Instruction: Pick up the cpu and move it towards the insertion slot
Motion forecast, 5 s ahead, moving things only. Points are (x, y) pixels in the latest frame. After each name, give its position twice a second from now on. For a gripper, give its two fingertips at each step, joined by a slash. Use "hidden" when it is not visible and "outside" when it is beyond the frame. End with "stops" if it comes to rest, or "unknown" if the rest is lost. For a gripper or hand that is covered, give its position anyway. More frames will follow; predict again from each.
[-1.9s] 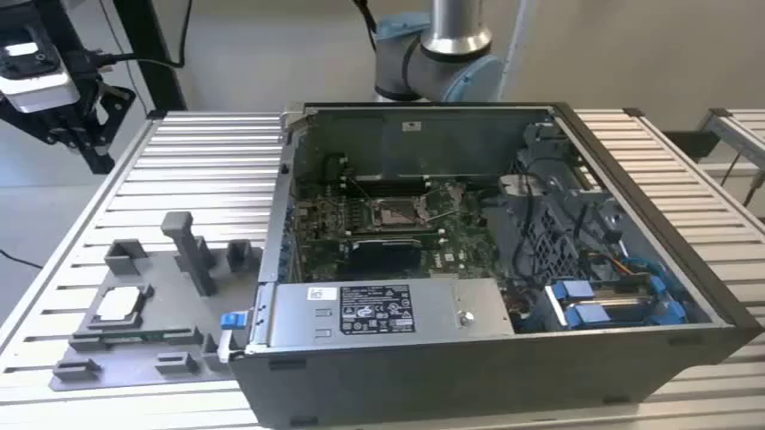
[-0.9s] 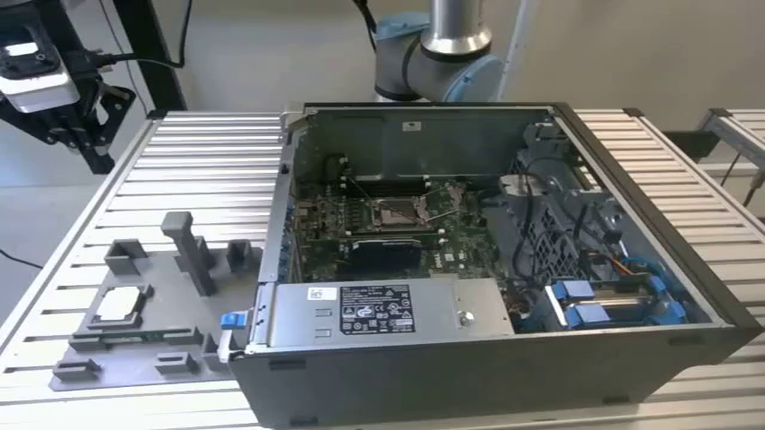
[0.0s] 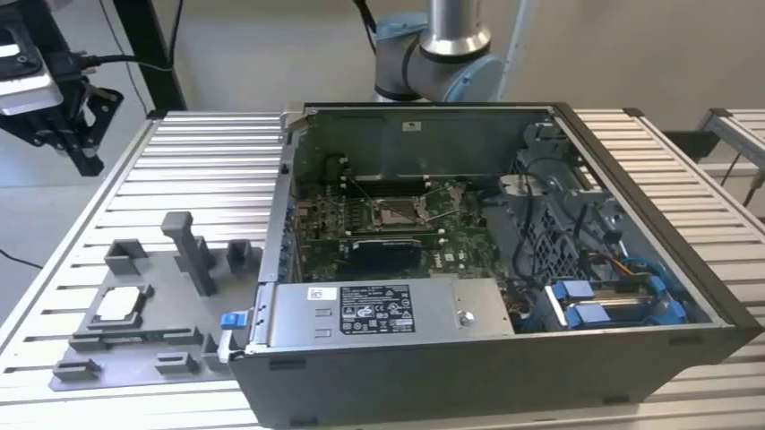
gripper: (90, 165)/(90, 165) (78, 175)/(78, 175) (73, 187)/(73, 187) (70, 191)/(70, 191) (70, 191)/(70, 191) (108, 182)/(20, 182) (108, 182)/(20, 183) (107, 182)/(20, 182) (107, 182)/(20, 183) (109, 186)/(22, 186) (112, 192)/(26, 193)

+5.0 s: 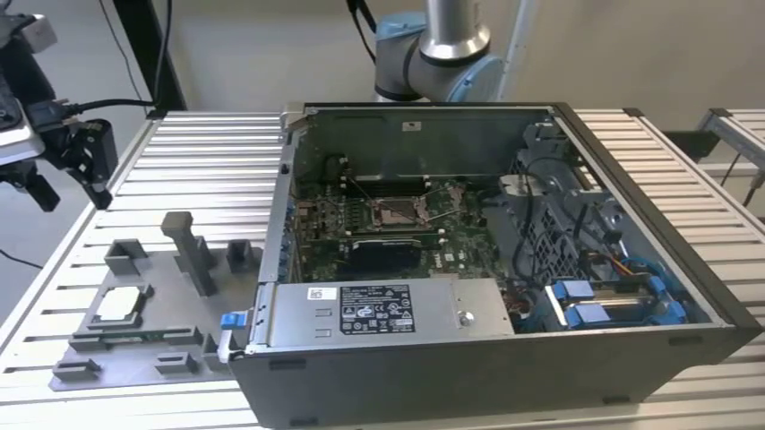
gripper: (112, 192)/(26, 193) (114, 199)/(29, 200) (116, 205)/(32, 206) (118, 212)/(35, 213) (120, 217)/(39, 218) (122, 221)/(41, 223) (123, 224)/(43, 226) (123, 225)/(43, 226) (124, 226)/(44, 227) (125, 229)/(46, 231) (126, 234)/(47, 236)

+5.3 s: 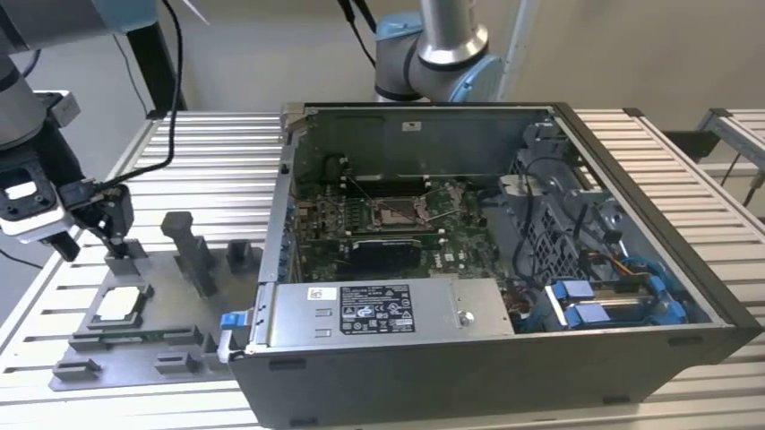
gripper: (125, 240)/(47, 242) (123, 254)/(44, 256) (122, 267)/(42, 269) (124, 273)/(45, 275) (126, 277)/(49, 280) (129, 282)/(53, 285) (132, 286)/(56, 289) (135, 288)/(61, 291) (138, 290)/(65, 293) stops

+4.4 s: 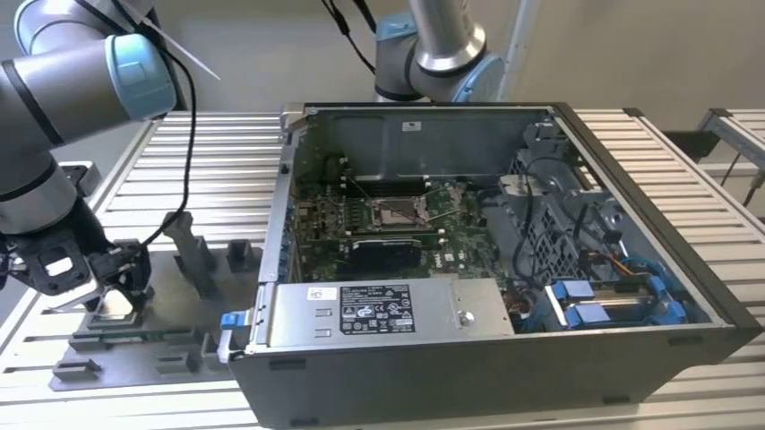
silver square CPU chip: (118, 303) (118, 303) (118, 303) (118, 303) (110, 294) (102, 285) (94, 275) (85, 265) (75, 253) (65, 239) (55, 226)
gripper: (138, 293)/(66, 296) (139, 294)/(67, 298) (115, 299)/(99, 300) (108, 301)/(108, 301) (104, 294)/(104, 294) (97, 284)/(97, 284) (91, 274)/(91, 274) (84, 263)/(84, 263) (75, 250)/(75, 250) (66, 237)/(66, 237) (56, 223)/(56, 223)

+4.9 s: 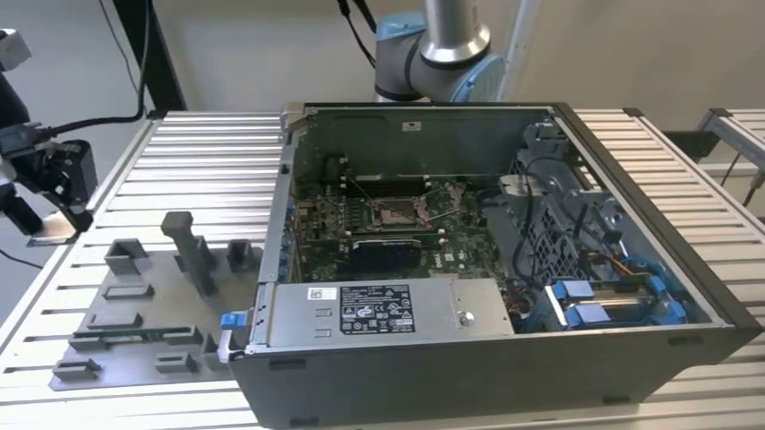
silver square CPU chip: (57, 228) (46, 216) (35, 203) (41, 198) (57, 197) (78, 196) (103, 195) (128, 194) (154, 193) (178, 192) (200, 191)
gripper: (58, 226)/(58, 226) (48, 210)/(48, 210) (37, 195)/(37, 195) (36, 193)/(36, 193) (58, 192)/(58, 192) (82, 192)/(82, 192) (106, 192)/(106, 192) (130, 192)/(130, 192) (154, 192)/(154, 192) (177, 192)/(177, 192) (200, 192)/(200, 192)

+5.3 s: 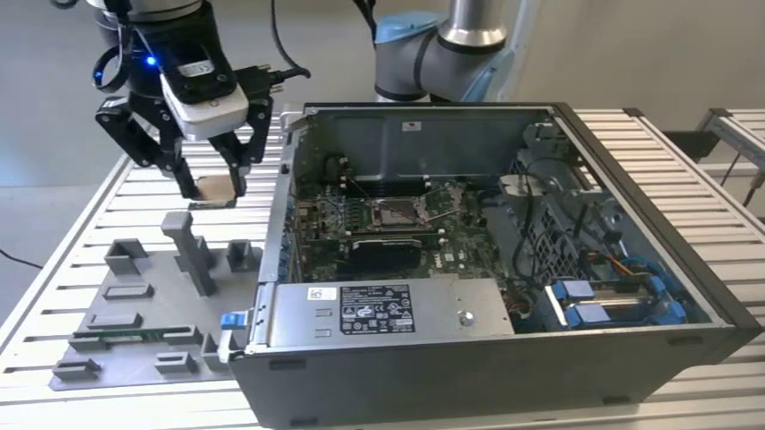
silver square CPU chip: (214, 191) (237, 190) (260, 189) (282, 189) (305, 188) (328, 187) (351, 187) (372, 186) (391, 185) (411, 184) (425, 184)
gripper: (213, 192)/(213, 192) (233, 192)/(233, 192) (255, 191)/(255, 191) (281, 191)/(281, 191) (303, 191)/(303, 191) (325, 191)/(325, 191) (346, 191)/(346, 191) (368, 191)/(368, 191) (388, 191)/(388, 191) (409, 191)/(409, 191) (421, 191)/(421, 191)

